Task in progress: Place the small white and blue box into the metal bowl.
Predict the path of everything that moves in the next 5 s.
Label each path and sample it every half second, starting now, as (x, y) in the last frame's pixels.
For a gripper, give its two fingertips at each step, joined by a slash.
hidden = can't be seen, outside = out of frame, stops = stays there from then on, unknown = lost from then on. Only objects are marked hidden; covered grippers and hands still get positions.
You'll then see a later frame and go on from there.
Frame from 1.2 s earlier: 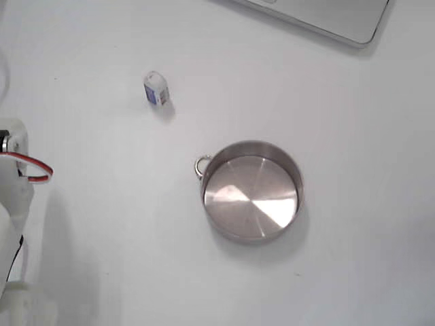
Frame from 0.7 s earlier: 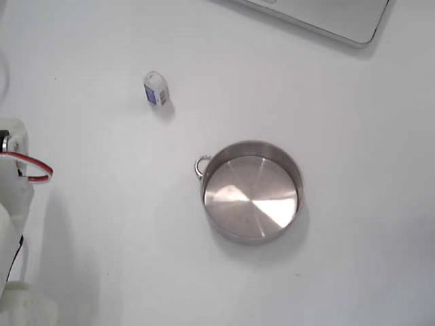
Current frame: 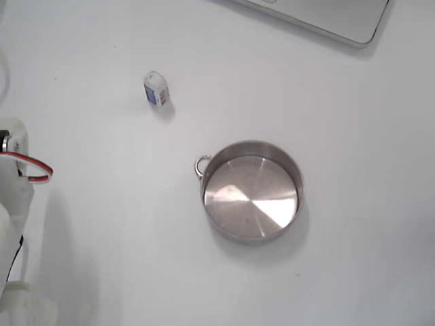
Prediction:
white robot gripper: (7, 126)/(15, 127) (7, 126)/(15, 127) (7, 126)/(15, 127) (41, 119)/(50, 121) (94, 60)/(102, 63) (140, 82)/(147, 85) (139, 91)/(145, 95) (128, 88)/(177, 102) (124, 87)/(182, 102) (137, 80)/(194, 96) (152, 73)/(202, 90)

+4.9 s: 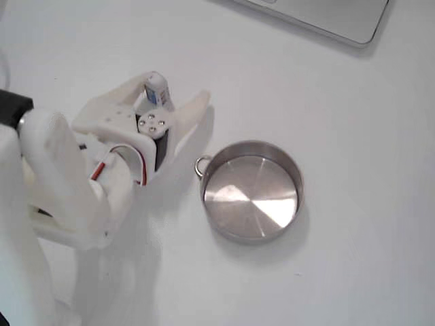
small white and blue box (eraser): (157, 89) (157, 90) (148, 97) (165, 99) hidden hidden hidden hidden (235, 190) stops
white robot gripper: (152, 73)/(207, 92) (152, 73)/(181, 84) (150, 74)/(165, 80) (170, 72)/(186, 80) (201, 92)/(218, 103) (234, 119)/(254, 133) (214, 116)/(234, 130) (116, 70)/(130, 76) (35, 42)/(44, 43) (26, 89)/(35, 91) (18, 127)/(27, 128)

